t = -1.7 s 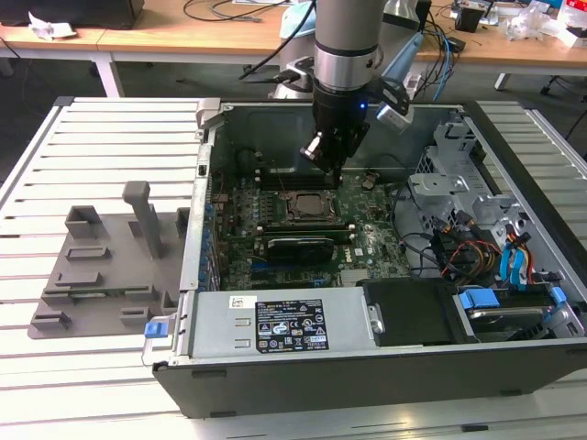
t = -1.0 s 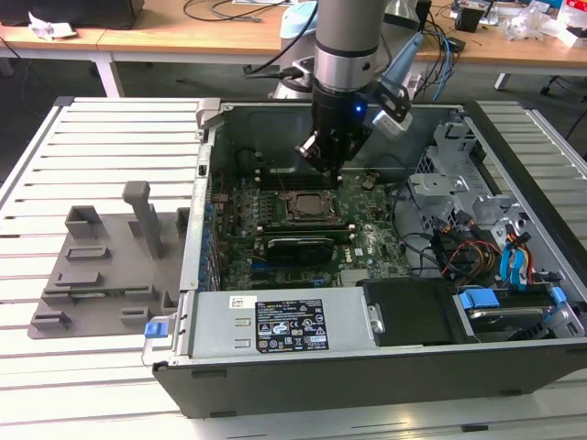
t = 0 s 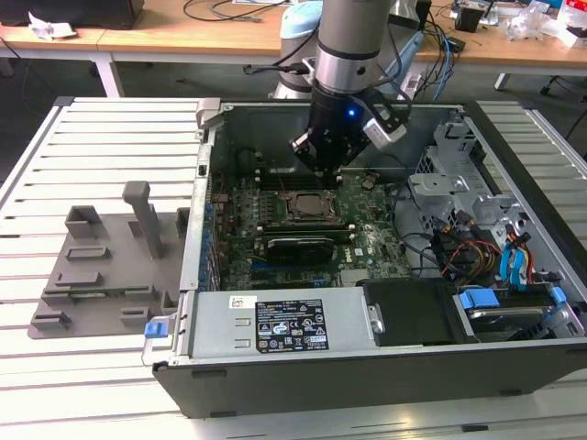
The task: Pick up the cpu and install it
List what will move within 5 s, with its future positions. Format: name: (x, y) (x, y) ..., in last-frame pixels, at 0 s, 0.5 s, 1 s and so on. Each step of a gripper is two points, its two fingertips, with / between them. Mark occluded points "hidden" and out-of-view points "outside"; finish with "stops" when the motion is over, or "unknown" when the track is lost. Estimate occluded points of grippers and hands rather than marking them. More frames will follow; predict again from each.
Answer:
gripper: (323, 190)/(323, 190) (323, 190)/(322, 190) (322, 190)/(322, 190) (322, 190)/(322, 190) (323, 184)/(323, 184) (323, 183)/(323, 183) (323, 183)/(323, 183) (311, 183)/(311, 183) (303, 183)/(303, 183) (299, 184)/(298, 184) (293, 184)/(293, 184)

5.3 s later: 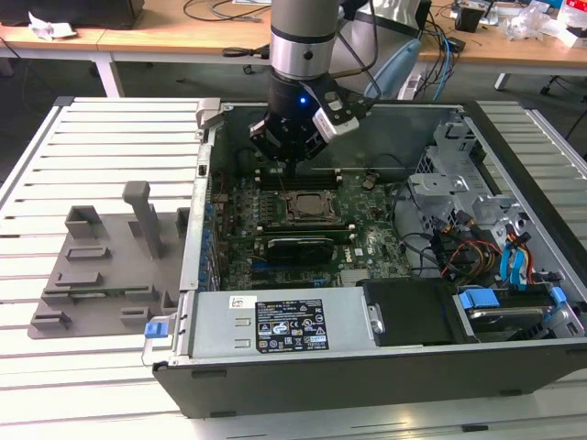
thin metal CPU socket lever: (282, 182) (282, 182) (282, 182) (282, 182) (282, 182) (282, 182) (283, 182) (283, 182) (284, 181) (296, 182) (305, 183)
gripper: (291, 184)/(290, 184) (285, 184)/(285, 184) (282, 184)/(282, 184) (279, 184)/(279, 184) (273, 182)/(272, 182) (268, 179)/(268, 179) (268, 174)/(267, 174) (268, 173)/(268, 173) (277, 173)/(277, 173) (288, 173)/(288, 173) (295, 173)/(294, 173)

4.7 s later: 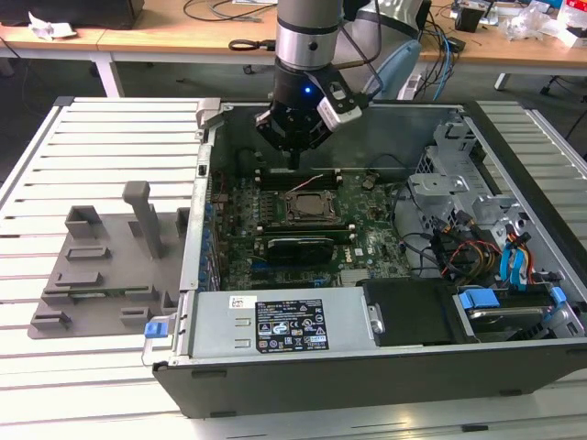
gripper: (291, 173)/(291, 173) (298, 173)/(298, 173) (304, 172)/(304, 172) (308, 173)/(308, 173) (313, 176)/(313, 176) (313, 177)/(313, 177) (309, 179)/(309, 179) (308, 181)/(308, 181) (308, 183)/(308, 183) stops

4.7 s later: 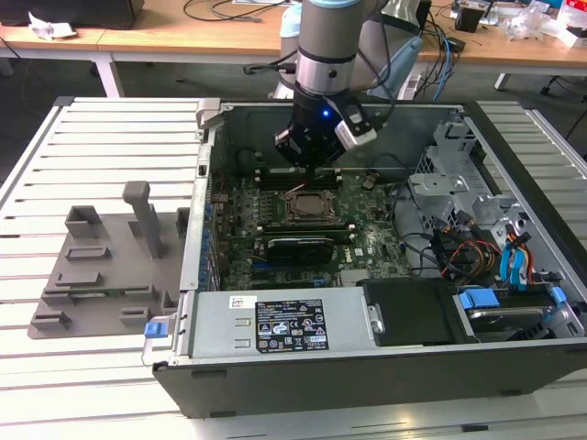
gripper: (308, 185)/(307, 185) (307, 187)/(307, 187) (308, 188)/(307, 188) (308, 189)/(308, 189) (309, 190)/(308, 190) (310, 191)/(309, 191) (310, 192)/(310, 192) (312, 194)/(311, 194) stops

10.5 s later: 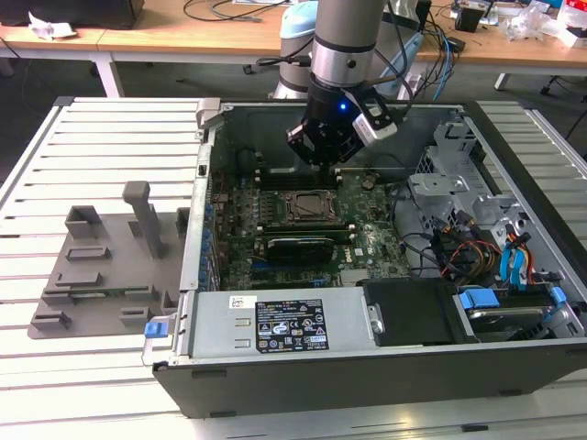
gripper: (320, 185)/(320, 185) (320, 185)/(320, 185) (321, 185)/(321, 185) (325, 185)/(325, 185) (328, 187)/(327, 187) (329, 189)/(328, 189) (329, 191)/(329, 191) (330, 197)/(330, 197) (332, 211)/(332, 211) (332, 214)/(332, 214) (332, 217)/(332, 217)

